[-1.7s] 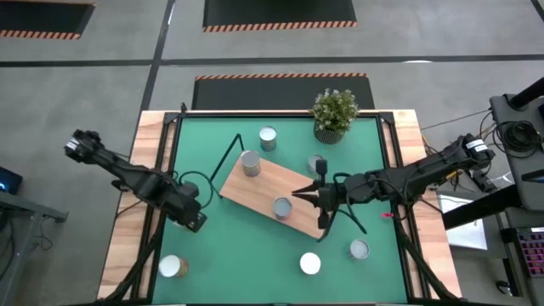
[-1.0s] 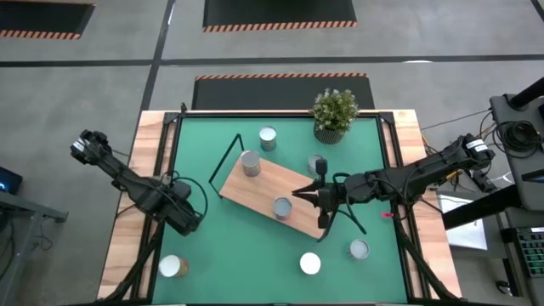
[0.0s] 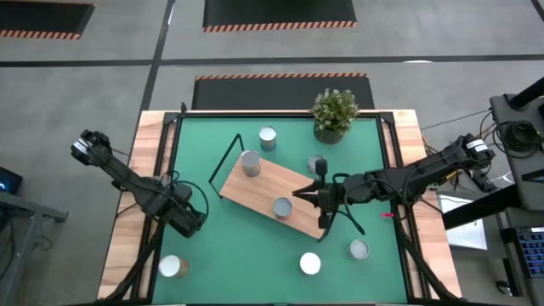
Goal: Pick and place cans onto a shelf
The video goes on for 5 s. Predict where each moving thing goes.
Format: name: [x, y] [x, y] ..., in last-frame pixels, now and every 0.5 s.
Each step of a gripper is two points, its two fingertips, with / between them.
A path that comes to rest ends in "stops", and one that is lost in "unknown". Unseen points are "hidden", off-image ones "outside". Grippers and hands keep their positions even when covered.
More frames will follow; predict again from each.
can with yellow label: hidden hidden hidden [219, 241] [236, 212] hidden hidden hidden hidden hidden hidden
robot's left gripper: [173, 211]/[192, 219] [174, 211]/[192, 219] [176, 215]/[192, 223] [197, 229]/[211, 242] [222, 201]/[236, 216] [230, 182]/[243, 197] [233, 180]/[245, 194] [242, 180]/[239, 199] [249, 180]/[243, 199] [249, 179]/[243, 198] [253, 182]/[250, 194]

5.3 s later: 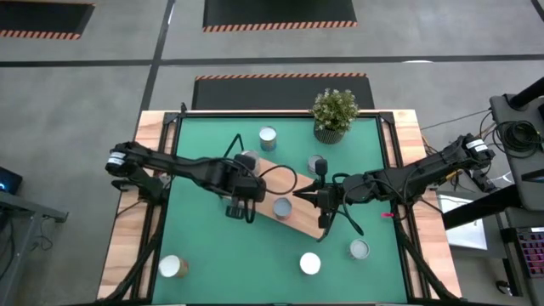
robot's left gripper: [250, 188]/[250, 189] [241, 189]/[241, 189] [238, 181]/[238, 181] [239, 182]/[239, 182] [241, 182]/[241, 182] [238, 180]/[238, 180] [239, 175]/[239, 175] [247, 184]/[247, 184] [248, 195]/[248, 195] [243, 191]/[243, 191] [243, 188]/[243, 188]

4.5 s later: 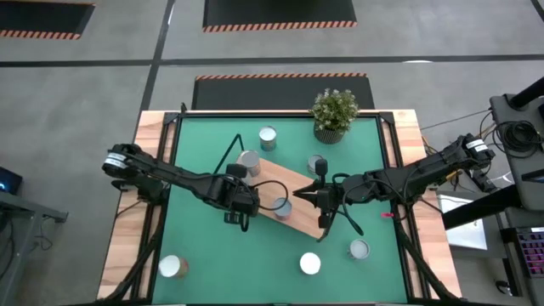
robot's left gripper: [243, 191]/[243, 191] [243, 188]/[243, 188] [247, 193]/[247, 193] [236, 198]/[236, 198] [239, 187]/[239, 187] [240, 183]/[240, 183] [242, 184]/[242, 184] [238, 210]/[238, 210] [202, 245]/[202, 245] [168, 263]/[171, 265] [156, 261]/[174, 269]

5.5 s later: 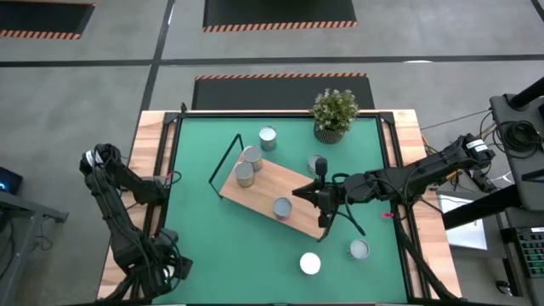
can with red label: hidden hidden hidden hidden hidden hidden [188, 256] [199, 253] [203, 251] [214, 246] [230, 229]
robot's left gripper: [160, 260]/[180, 268] [161, 259]/[181, 267] [164, 260]/[180, 268] [164, 260]/[180, 268] [164, 258]/[181, 267] [166, 256]/[182, 265] [175, 251]/[191, 262] [188, 246]/[202, 258] [188, 245]/[202, 257] [200, 241]/[212, 256] [220, 224]/[225, 244]

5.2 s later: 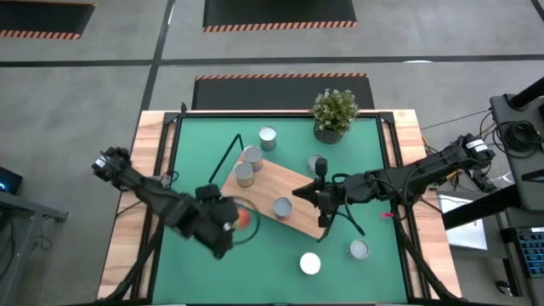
can with red label: [236, 220] [244, 206] [246, 199] [246, 194] hidden hidden hidden hidden hidden hidden [241, 196]
robot's left gripper: [228, 208]/[233, 229] [238, 192]/[241, 213] [244, 184]/[247, 203] [242, 181]/[244, 200] [243, 186]/[244, 204] [241, 187]/[243, 205] [240, 184]/[244, 202] [240, 184]/[244, 202] [242, 183]/[245, 203] [248, 185]/[251, 206] [246, 206]/[246, 214]

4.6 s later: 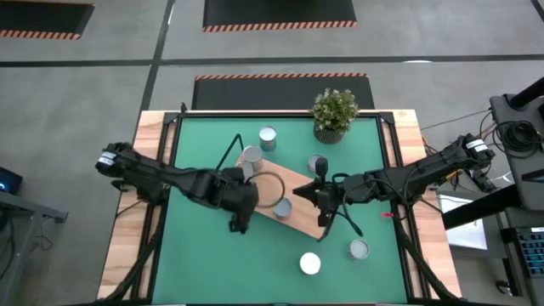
robot's left gripper: [249, 191]/[251, 211] [245, 207]/[246, 211] [239, 196]/[239, 197] [232, 193]/[232, 193] [230, 184]/[230, 184] [236, 193]/[236, 193] [238, 208]/[238, 208] [235, 197]/[235, 197] [236, 202]/[236, 202] [254, 203]/[254, 203] [243, 219]/[243, 219]

